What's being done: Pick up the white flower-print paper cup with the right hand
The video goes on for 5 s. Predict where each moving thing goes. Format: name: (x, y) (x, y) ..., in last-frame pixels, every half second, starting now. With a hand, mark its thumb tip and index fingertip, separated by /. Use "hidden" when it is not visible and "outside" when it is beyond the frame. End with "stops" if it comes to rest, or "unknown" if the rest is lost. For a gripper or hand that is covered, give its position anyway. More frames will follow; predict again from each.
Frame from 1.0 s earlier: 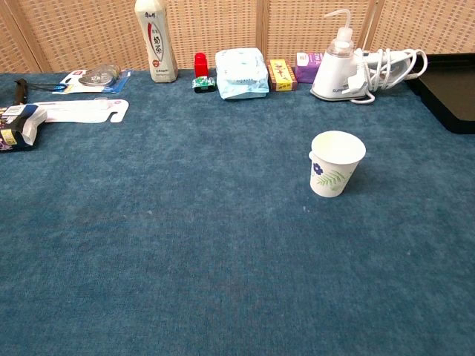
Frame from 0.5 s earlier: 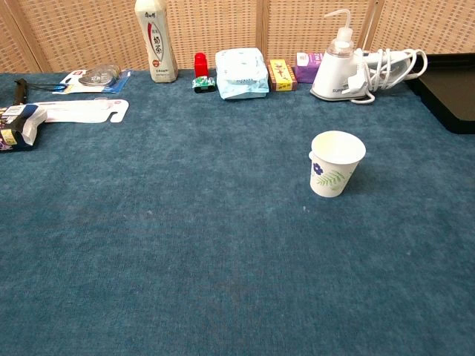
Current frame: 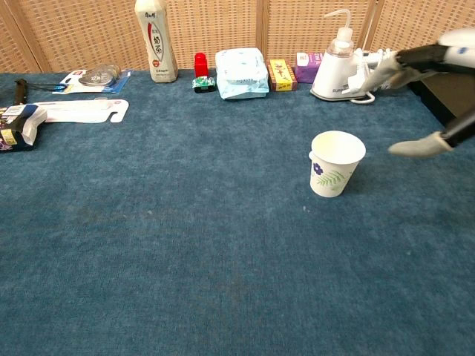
white flower-print paper cup: (335, 162) (335, 162) (335, 162) (335, 162) (341, 165) (344, 162) (337, 167) (362, 175) (363, 168) (355, 158) (358, 162)
right robot hand: (390, 149)/(361, 90) (324, 163)/(301, 108) (320, 172)/(299, 123) (333, 181)/(314, 140) (330, 179)/(321, 148) (329, 170)/(330, 143) (327, 164)/(328, 135) (360, 170)/(352, 148) (373, 167)/(360, 138) (337, 174)/(326, 144) (329, 163)/(318, 134)

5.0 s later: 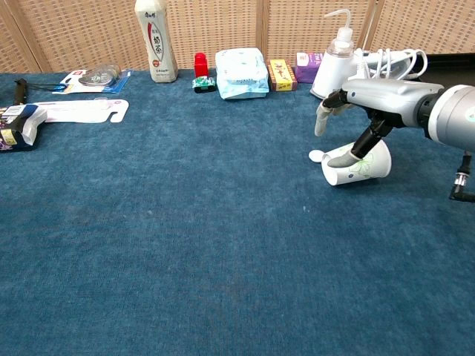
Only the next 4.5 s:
white flower-print paper cup: (358, 162) (358, 160) (359, 164) (350, 151) (324, 136) (310, 130) (312, 131) (321, 142) (329, 149) (329, 148)
right robot hand: (329, 163)/(318, 134) (339, 175)/(327, 146) (341, 179)/(332, 154) (328, 155)/(327, 131) (309, 123)/(317, 106) (298, 112)/(308, 100) (301, 114)/(311, 102) (313, 119)/(322, 104) (337, 111)/(339, 91) (353, 100)/(351, 79)

